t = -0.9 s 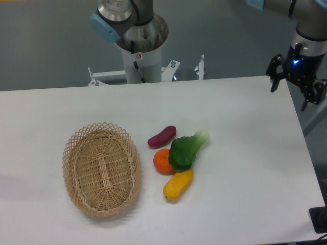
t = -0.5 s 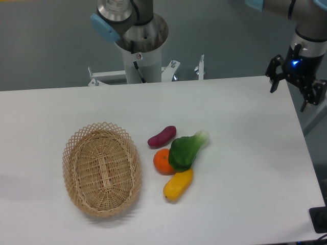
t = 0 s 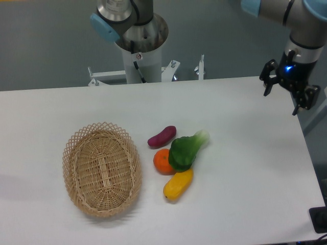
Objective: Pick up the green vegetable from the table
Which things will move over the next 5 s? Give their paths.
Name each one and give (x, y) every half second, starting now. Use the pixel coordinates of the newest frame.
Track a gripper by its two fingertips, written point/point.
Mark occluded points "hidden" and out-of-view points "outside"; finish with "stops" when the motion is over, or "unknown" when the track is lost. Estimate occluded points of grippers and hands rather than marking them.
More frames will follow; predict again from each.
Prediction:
green bok choy: (187, 151) (187, 151) (187, 151) (187, 151) (187, 151) (187, 151) (191, 150) (199, 150) (207, 149) (222, 141) (247, 120)
gripper: (294, 112)/(268, 95) (274, 124)/(251, 107) (243, 135)/(221, 120) (217, 144)/(197, 128) (206, 145)/(188, 129) (203, 151)/(185, 134) (204, 151)/(186, 135) (200, 149)/(192, 142) (211, 151)/(203, 144) (234, 143)/(225, 136) (262, 121)/(251, 114)

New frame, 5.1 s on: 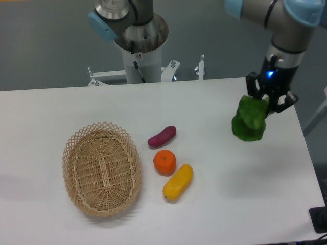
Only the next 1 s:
green bok choy: (253, 115) (261, 108) (262, 108)
gripper: (267, 116)/(256, 109) (275, 110)/(264, 103) (276, 110)/(264, 103)

